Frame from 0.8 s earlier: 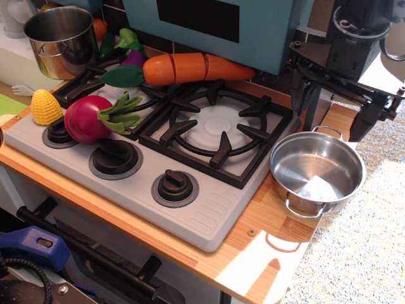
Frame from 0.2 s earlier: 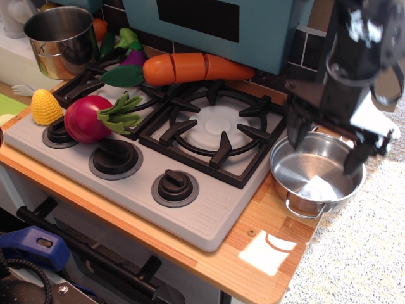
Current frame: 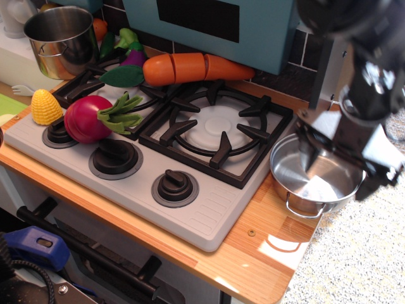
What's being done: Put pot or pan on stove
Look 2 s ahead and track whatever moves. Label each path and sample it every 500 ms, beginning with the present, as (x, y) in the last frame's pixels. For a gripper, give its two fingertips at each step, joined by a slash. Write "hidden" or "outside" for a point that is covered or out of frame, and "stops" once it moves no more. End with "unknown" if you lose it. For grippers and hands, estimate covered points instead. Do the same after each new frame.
small steel pot: (317, 172) (320, 170) (322, 169) (318, 158) (290, 136)
black gripper: (306, 172)/(358, 199) (313, 190)/(362, 213) (339, 193)/(364, 205) (346, 185)/(358, 194) (318, 169)/(330, 179)

